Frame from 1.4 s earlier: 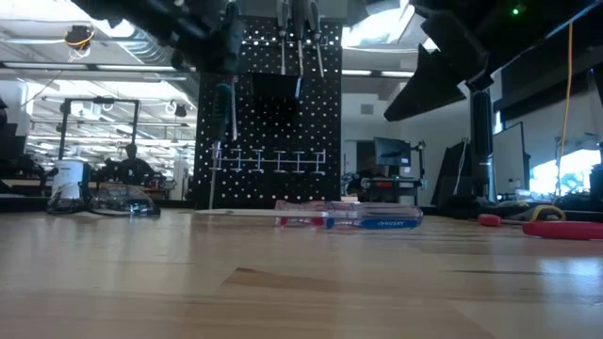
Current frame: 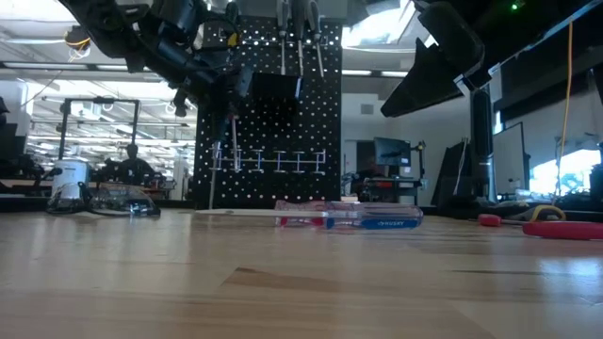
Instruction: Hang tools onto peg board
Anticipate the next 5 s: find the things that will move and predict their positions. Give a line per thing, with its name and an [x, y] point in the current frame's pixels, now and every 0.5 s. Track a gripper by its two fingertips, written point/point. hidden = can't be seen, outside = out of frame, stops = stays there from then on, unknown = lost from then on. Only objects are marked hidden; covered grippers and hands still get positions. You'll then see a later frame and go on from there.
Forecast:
small red-handled screwdriver: [232, 93] [234, 117] [236, 140] [237, 149] stops
robot's left gripper: [237, 111]/[243, 110] [239, 135]/[245, 135] [238, 142]/[245, 142] [234, 129]/[245, 129] [221, 101]/[230, 101] [226, 133]/[233, 136] [230, 128]/[239, 131] [230, 111]/[239, 112] [244, 130]/[248, 129] [238, 132]/[246, 133] [245, 125]/[251, 126]

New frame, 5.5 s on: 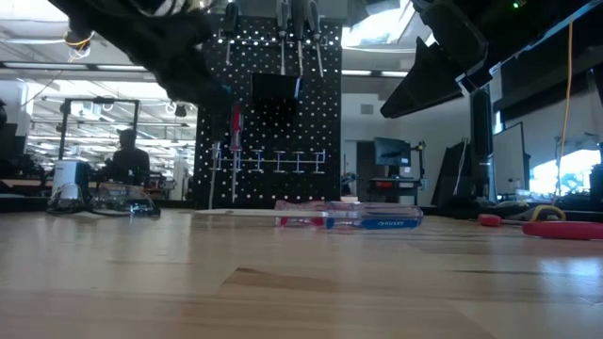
large red-handled flathead screwdriver: [279, 214] [279, 214] [279, 214] [279, 214] [279, 214] [279, 214] [277, 214] [274, 146] [282, 80] [274, 64] [272, 55]
robot's left gripper: [225, 107]/[228, 102] [228, 152]/[226, 147] [247, 195]/[248, 196] [251, 197]/[252, 196] [247, 208]/[247, 208] [242, 220]/[242, 221] [234, 225]/[234, 225] [240, 143]/[240, 143] [251, 106]/[250, 106] [254, 105]/[254, 105] [272, 97]/[272, 96]
robot's right gripper: [385, 113]/[391, 114] [384, 113]/[391, 114] [384, 113]/[391, 114] [384, 113]/[391, 114] [384, 113]/[391, 114] [385, 113]/[391, 114] [385, 113]/[391, 115] [392, 123]/[396, 124] [365, 84]/[367, 84] [312, 41]/[312, 41] [291, 15]/[291, 16]

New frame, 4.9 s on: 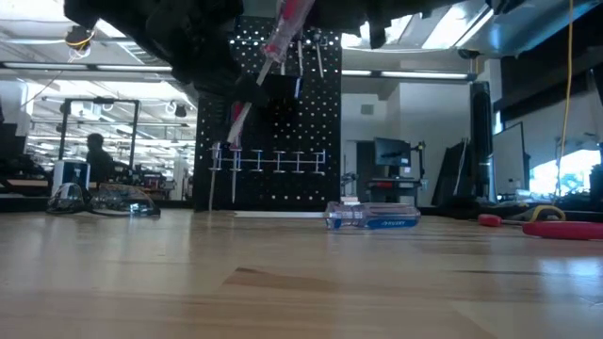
large red-handled flathead screwdriver: [270, 58] [276, 42] [273, 5] [273, 2] hidden hidden hidden hidden hidden hidden hidden
robot's left gripper: [267, 101]/[267, 101] [288, 93]/[288, 92] [280, 52]/[280, 50] [280, 45]/[280, 44] [284, 7]/[284, 5] [281, 12]/[281, 11] [284, 5]/[283, 3] [283, 9]/[282, 7] [283, 9]/[283, 7] [283, 8]/[283, 7] [273, 11]/[271, 1]
robot's right gripper: [296, 16]/[297, 17] [276, 15]/[276, 15] [337, 1]/[337, 2] [302, 52]/[307, 60] [256, 34]/[268, 53] [276, 22]/[282, 30] [268, 18]/[277, 35] outside outside outside outside

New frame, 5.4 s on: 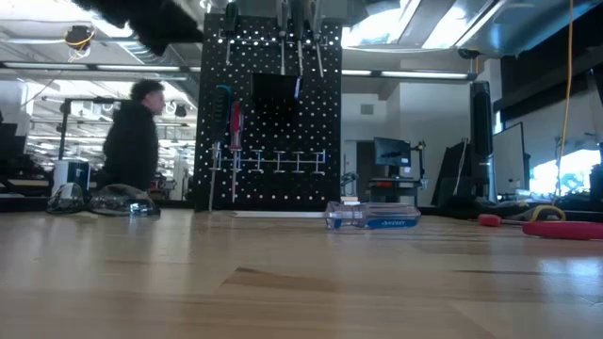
large red-handled flathead screwdriver: hidden [337, 28] [347, 69] [329, 93] [318, 100] [321, 99] [318, 116] [318, 137] [318, 142] stops
robot's left gripper: [203, 39]/[198, 30] [190, 81]/[186, 78] [188, 81]/[186, 78] [187, 91]/[185, 88] stops
robot's right gripper: outside [331, 41]/[332, 42] [338, 78]/[338, 79] [322, 98]/[323, 98] [313, 111]/[314, 111] [315, 106]/[316, 106] [315, 123]/[317, 123] [313, 143]/[315, 143] [311, 148]/[315, 148] [319, 154]/[329, 155] [320, 131]/[327, 134]

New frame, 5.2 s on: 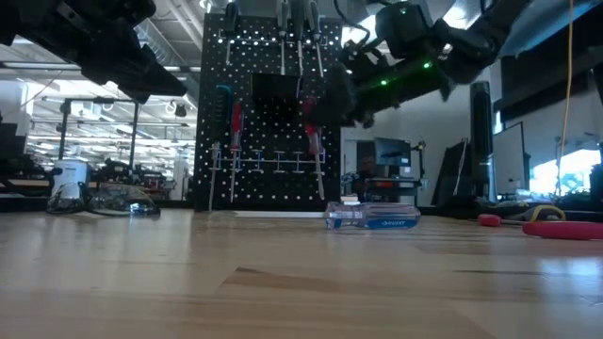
robot's left gripper: [186, 91]/[183, 89] [186, 92]/[183, 90] [185, 92]/[183, 90] [185, 92]/[182, 89] [219, 92]/[207, 76] [282, 183]/[283, 183] [280, 211]/[281, 213] [285, 224]/[285, 226] [275, 181]/[275, 181] outside outside
robot's right gripper: [302, 119]/[309, 123] [308, 124]/[318, 127] [302, 121]/[311, 123] [329, 100]/[332, 105] [380, 142]/[380, 148] [390, 144]/[391, 143] [386, 141]/[389, 139] [386, 140]/[388, 139] [388, 137]/[390, 135] [407, 108]/[405, 115] [337, 39]/[338, 57]

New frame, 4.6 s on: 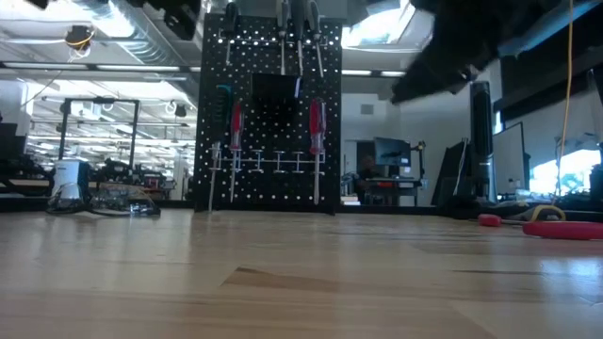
blue-handled Husky screwdriver: hidden hidden hidden hidden hidden hidden hidden [309, 26] [323, 78] [313, 88] [309, 92]
robot's left gripper: outside outside outside outside outside outside [224, 6]/outside [178, 104]/[168, 101] [183, 122]/[176, 120] [180, 129]/[173, 127] [181, 128]/[174, 126]
robot's right gripper: [396, 92]/[394, 103] [333, 29]/[334, 52] outside outside outside outside outside outside [312, 55]/[320, 57] [305, 75]/[312, 77] [302, 59]/[310, 61]

